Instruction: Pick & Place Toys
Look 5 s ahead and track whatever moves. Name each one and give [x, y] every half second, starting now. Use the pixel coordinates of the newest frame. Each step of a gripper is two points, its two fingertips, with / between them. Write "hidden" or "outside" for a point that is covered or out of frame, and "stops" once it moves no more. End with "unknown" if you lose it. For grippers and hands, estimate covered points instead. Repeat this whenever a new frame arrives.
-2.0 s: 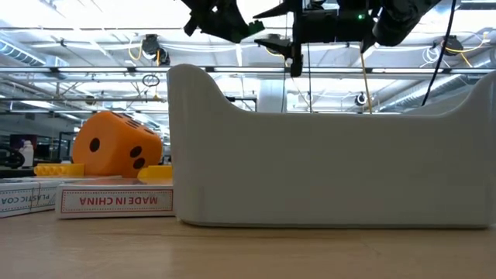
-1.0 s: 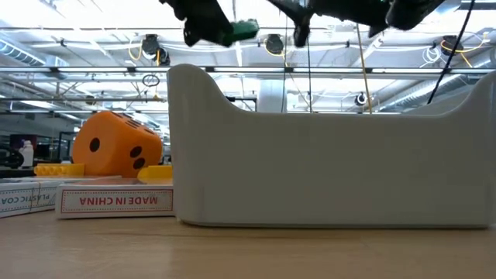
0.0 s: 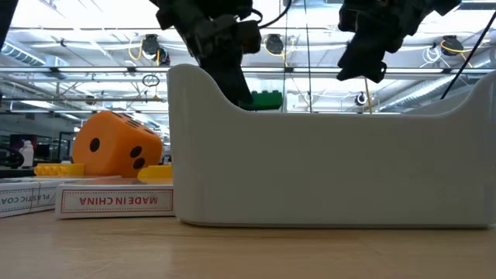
dark green toy brick: [262, 101] [272, 106] hidden hidden hidden hidden hidden hidden hidden hidden hidden
robot's left gripper: [250, 109]/[251, 101] [260, 111]/[262, 105] [254, 145]/[254, 141] [229, 171]/[228, 168] [228, 173]/[229, 170] [229, 164]/[230, 160] [252, 69]/[255, 53] [247, 10]/outside [240, 35]/[246, 15] [244, 29]/[249, 8] [244, 30]/[248, 8]
robot's right gripper: [336, 68]/[337, 79] [354, 58]/[352, 69] [358, 66]/[358, 75] [355, 66]/[358, 76] [348, 58]/[350, 69] [347, 59]/[349, 70] [337, 61]/[340, 71] [339, 75]/[342, 84] [359, 118]/[363, 121] [355, 145]/[360, 146] [355, 155]/[363, 158]

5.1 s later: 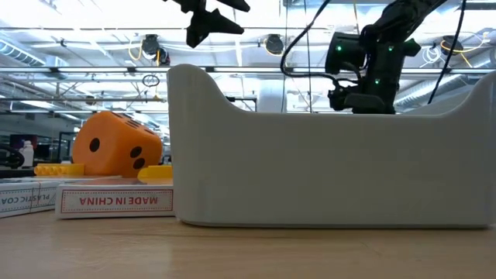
robot's right gripper: [356, 159]/[364, 161] [366, 172]/[372, 172] [367, 177]/[373, 175] [367, 177]/[372, 175] [366, 174]/[371, 172] [357, 144]/[361, 146] [355, 156]/[365, 158] [351, 167]/[366, 171] [354, 177]/[367, 177] [360, 177]/[370, 177] [363, 177]/[366, 177]

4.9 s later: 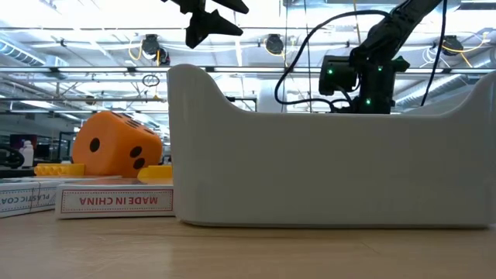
light green toy block: hidden hidden [321, 82] [299, 1] hidden hidden hidden hidden [279, 0] hidden hidden
robot's left gripper: [243, 31]/[247, 10] [242, 31]/[247, 10] [246, 27]/[252, 5] outside outside outside outside outside outside outside outside
robot's right gripper: [362, 177]/[367, 177] [360, 170]/[361, 170] [314, 81]/[315, 82] outside outside outside outside outside outside outside outside

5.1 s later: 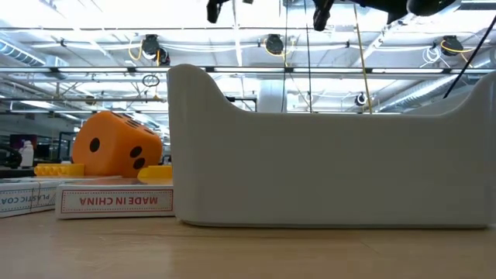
light green toy block: hidden [233, 5] [240, 29] [243, 68] [246, 109] hidden hidden hidden hidden hidden hidden
robot's left gripper: outside [249, 6]/outside [256, 29]/[259, 16] [259, 78]/[259, 68] [257, 128]/[257, 121] [256, 160]/[255, 155] [258, 169]/[258, 164] [245, 178]/[245, 177] [246, 178]/[247, 176] [270, 128]/[274, 121] [303, 65]/[308, 46]
robot's right gripper: outside outside/[303, 10] outside/[305, 12] [311, 29]/[313, 46] [320, 31]/[324, 47] [321, 36]/[325, 51] [323, 53]/[328, 67] [320, 58]/[324, 74] [320, 58]/[324, 74] [320, 58]/[324, 74] [319, 54]/[323, 70]

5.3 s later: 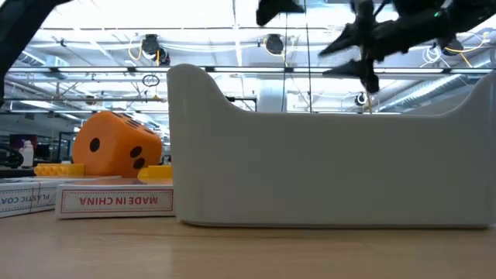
robot's left gripper: [306, 11]/outside [295, 6]/outside [267, 9]/outside [244, 1]/outside [239, 11]/outside [239, 10]/outside [239, 10]/outside [239, 10]/outside [239, 10]/outside outside outside
robot's right gripper: [317, 52]/[321, 69] [317, 48]/[321, 66] [324, 6]/[323, 24] [363, 40]/[359, 53] [423, 123]/[413, 127] [416, 162]/[410, 159] [409, 173]/[403, 169] [403, 176]/[401, 174] [397, 166]/[397, 166] [304, 39]/[304, 40] outside

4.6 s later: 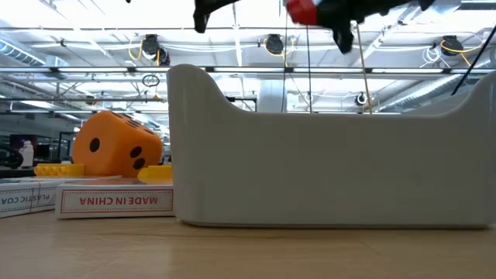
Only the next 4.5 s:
robot's right gripper: [297, 20]/[297, 20] outside outside outside outside outside outside outside outside outside

